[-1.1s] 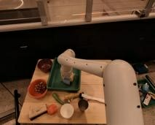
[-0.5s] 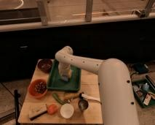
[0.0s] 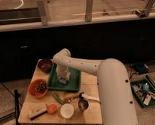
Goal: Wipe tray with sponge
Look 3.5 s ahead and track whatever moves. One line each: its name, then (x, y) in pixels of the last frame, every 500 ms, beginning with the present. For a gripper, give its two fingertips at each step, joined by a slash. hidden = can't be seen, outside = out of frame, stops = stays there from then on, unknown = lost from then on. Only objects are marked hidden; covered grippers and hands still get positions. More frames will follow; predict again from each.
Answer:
blue sponge: (63, 81) (63, 79) (64, 78) (63, 80) (66, 78) stops
robot's right gripper: (62, 80)/(61, 80) (66, 80)/(65, 79) (63, 77)/(62, 77) (62, 80)/(62, 80) (66, 78)/(65, 78) stops

